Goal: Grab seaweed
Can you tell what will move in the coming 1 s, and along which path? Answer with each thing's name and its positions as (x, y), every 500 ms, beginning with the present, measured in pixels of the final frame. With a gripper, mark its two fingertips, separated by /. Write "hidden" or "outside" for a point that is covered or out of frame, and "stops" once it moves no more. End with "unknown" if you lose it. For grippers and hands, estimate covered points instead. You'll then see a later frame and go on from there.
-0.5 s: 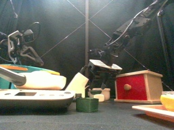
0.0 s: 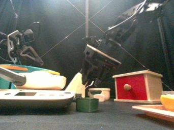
right gripper: (83, 85)/(95, 86) (82, 90)/(93, 94) (88, 103)/(100, 107)

